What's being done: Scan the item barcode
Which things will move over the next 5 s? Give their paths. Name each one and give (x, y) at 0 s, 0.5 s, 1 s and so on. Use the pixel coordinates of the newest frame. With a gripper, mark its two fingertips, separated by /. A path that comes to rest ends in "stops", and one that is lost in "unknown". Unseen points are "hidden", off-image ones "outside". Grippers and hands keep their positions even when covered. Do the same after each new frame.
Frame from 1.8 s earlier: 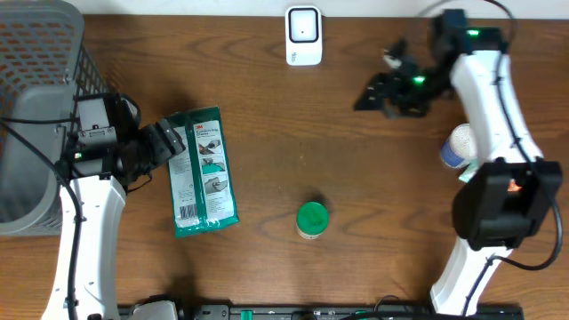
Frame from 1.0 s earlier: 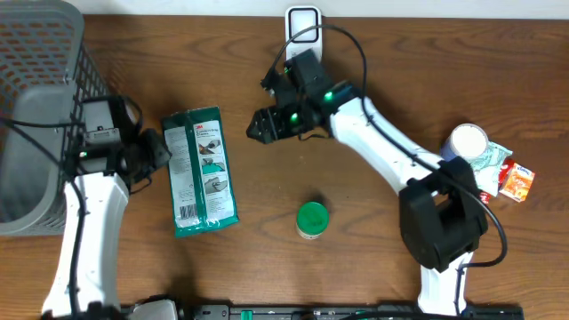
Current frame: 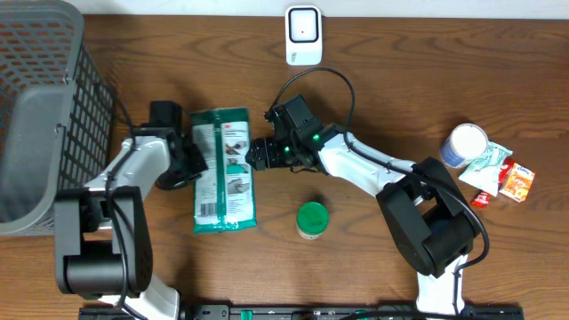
green and white 3M packet: (223, 170) (229, 170) (233, 171) (230, 174) (228, 174) (237, 171) (264, 169) (291, 167) (313, 155) (344, 106) (349, 71)
robot's left gripper: (193, 162)/(196, 161) (201, 160)/(205, 158) (207, 162)/(212, 160) (208, 162)/(213, 160) (208, 162)/(213, 160) (205, 153)/(212, 151) (182, 119)/(197, 113) (154, 111)/(179, 99) (150, 112)/(180, 98) stops
robot's right gripper: (247, 159)/(274, 157) (241, 162)/(268, 163) (237, 165)/(263, 167) (235, 176)/(248, 176) (228, 176)/(235, 175) (242, 165)/(242, 165) (288, 139)/(288, 139) (308, 156)/(308, 156) (313, 163)/(314, 163) (334, 146)/(334, 146) (351, 65)/(351, 65)

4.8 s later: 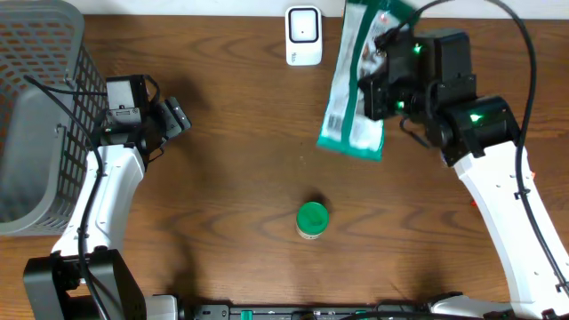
green and white 3M packet: (363, 76) (328, 64) (294, 51) (266, 38) (263, 33) (262, 36) (262, 37) (262, 34) (263, 15) (293, 26) (356, 91)
robot's right gripper: (362, 82)/(362, 82) (309, 53)/(309, 53) (279, 21)/(279, 21) (270, 49)/(270, 49) (265, 40)/(265, 40) (267, 41)/(267, 41) (266, 42)/(266, 42) (266, 45)/(266, 45) (267, 20)/(267, 20) (287, 1)/(287, 1) (379, 70)/(379, 70)

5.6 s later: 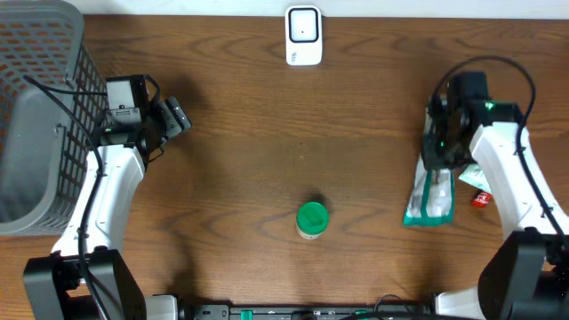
green and white 3M packet: (432, 169) (416, 176) stops
small jar with green lid: (312, 220) (312, 220) (312, 220) (312, 220) (312, 220) (312, 220) (311, 217) (309, 216) (306, 216) (299, 212) (296, 207)
robot's right gripper: (436, 159)/(436, 159) (422, 159)/(463, 155) (365, 147)/(402, 143) (300, 200)/(340, 188) (290, 228)/(332, 216) (297, 222)/(332, 216) (293, 220)/(324, 215) (298, 222)/(322, 218) (296, 214)/(319, 217) (297, 195)/(311, 206) (295, 198)/(306, 214)

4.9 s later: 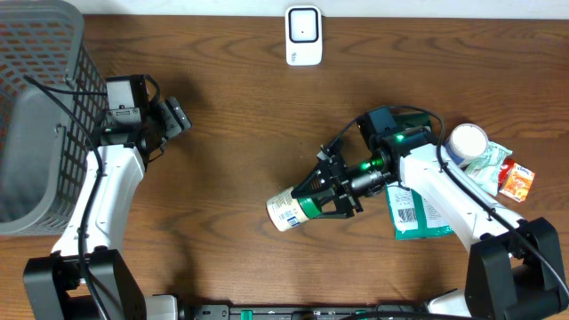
small jar with green lid: (294, 208) (301, 201) (306, 193) (310, 189) (332, 173) (333, 137) (334, 100) (334, 64) (326, 32) (319, 19) (314, 18)
robot's right gripper: (294, 197)/(305, 213) (305, 188)/(314, 208) (311, 180)/(318, 201) (312, 178)/(319, 199) (326, 170)/(344, 179) (348, 148)/(372, 147) (374, 118)/(403, 112) (319, 80)/(347, 68) (313, 37)/(342, 27) (309, 50)/(332, 43) (304, 21)/(328, 13)

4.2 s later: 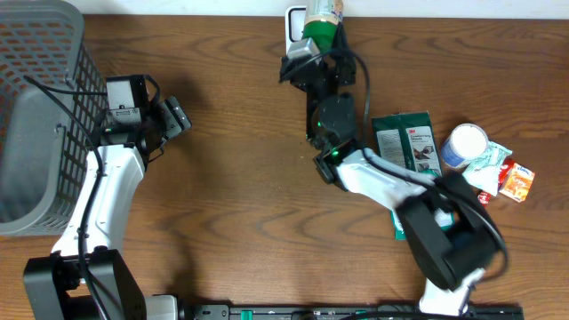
small jar with green lid: (323, 20) (317, 19) (312, 18) (308, 17) (308, 20) (307, 18) (307, 23) hidden hidden (373, 173) (381, 185)
robot's right gripper: (309, 35)/(336, 27) (314, 47)/(337, 40) (297, 17)/(320, 9) (296, 31)/(318, 23) (295, 31)/(318, 24) (294, 32)/(317, 26) (295, 38)/(318, 31) (305, 21)/(334, 12) (346, 132)/(374, 127) (362, 184)/(388, 183) (369, 186)/(395, 186)

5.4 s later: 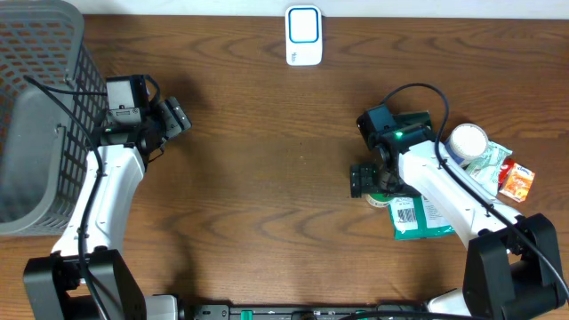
robot's right gripper: (360, 191)/(401, 191) (349, 149)/(394, 144) (351, 143)/(395, 137) (351, 144)/(395, 136) (395, 100)/(449, 92) (452, 160)/(516, 159) (462, 173)/(529, 174) (451, 170)/(514, 171) (421, 177)/(471, 177) (416, 182)/(465, 181) (416, 182)/(465, 181)

